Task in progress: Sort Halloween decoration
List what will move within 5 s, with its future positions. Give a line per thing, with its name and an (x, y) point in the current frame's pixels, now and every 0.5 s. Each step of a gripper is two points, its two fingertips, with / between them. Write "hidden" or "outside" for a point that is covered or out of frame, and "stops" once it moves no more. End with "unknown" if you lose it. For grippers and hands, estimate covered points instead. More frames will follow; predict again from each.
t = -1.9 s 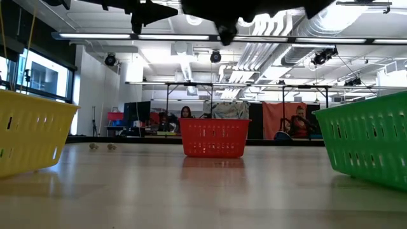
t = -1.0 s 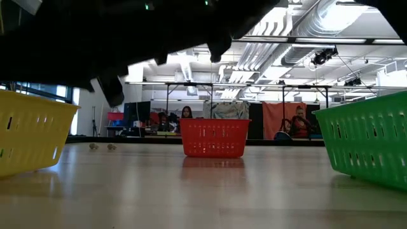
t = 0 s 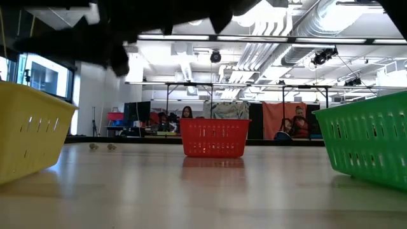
robot's left gripper: (178, 12)/outside (179, 11)/outside (179, 11)/outside (180, 7)/outside (180, 6)/outside (179, 13)/outside (100, 79)/(88, 71) (56, 137)/(38, 137) (47, 156)/(22, 160) (32, 158)/(30, 159) (122, 93)/(121, 93)
robot's right gripper: outside/(24, 40) (143, 14)/(141, 34) (242, 9)/(232, 27) outside outside outside outside/(229, 1) outside/(229, 7) outside/(230, 12) stops

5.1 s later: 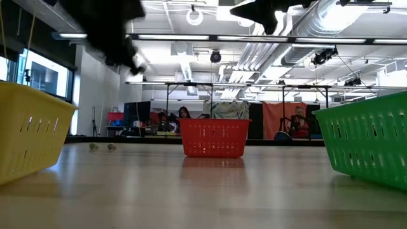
robot's left gripper: (147, 67)/(147, 66) outside outside outside outside outside outside (64, 40)/outside outside outside outside
robot's right gripper: outside/(230, 12) outside outside outside outside outside/(229, 2) outside/(229, 4) outside/(229, 4) outside outside (267, 59)/(275, 75)

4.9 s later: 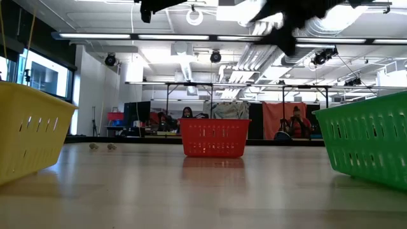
robot's left gripper: outside (186, 3)/outside (186, 4)/outside (186, 3)/outside (186, 4)/outside (185, 6)/outside (185, 6)/outside (185, 6)/outside (187, 3)/outside outside outside
robot's right gripper: (247, 29)/(250, 48) (340, 114)/(363, 117) (360, 143)/(384, 141) (353, 159)/(383, 160) (355, 158)/(379, 159) (367, 158)/(371, 158) (356, 144)/(357, 144) (285, 100)/(286, 101) (234, 6)/(234, 6) outside outside

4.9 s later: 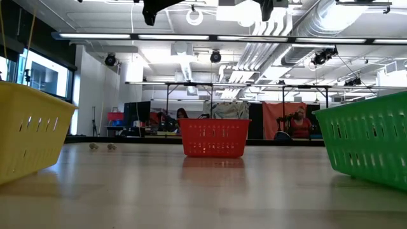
robot's left gripper: outside outside outside (214, 0)/outside outside (226, 3)/outside outside (225, 2)/(225, 2) (204, 10)/(204, 9) (179, 2)/(179, 2) (140, 13)/(140, 11)
robot's right gripper: outside outside outside outside outside outside outside outside outside/(252, 8) (255, 2)/(259, 16) (255, 3)/(259, 16)

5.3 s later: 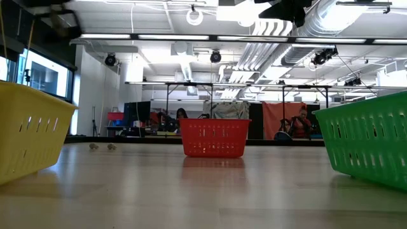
robot's left gripper: outside outside outside outside outside (102, 30)/(94, 4) outside outside outside outside outside
robot's right gripper: (255, 3)/(259, 16) (256, 8)/(261, 21) (257, 14)/(263, 25) (258, 16)/(264, 27) (259, 19)/(265, 30) (259, 19)/(265, 30) (254, 0)/(259, 15) (254, 1)/(259, 15) (255, 2)/(259, 18) (307, 69)/(318, 79) (386, 73)/(379, 84)

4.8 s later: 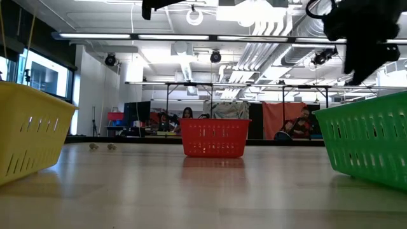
robot's left gripper: outside outside outside outside outside (182, 3)/outside outside (192, 6)/outside (197, 25)/(201, 9) (202, 23)/(205, 11) (203, 17)/(203, 17)
robot's right gripper: (346, 74)/(354, 84) outside outside outside outside outside (284, 50)/(284, 50) (219, 24)/(219, 24) (207, 17)/(207, 17) stops

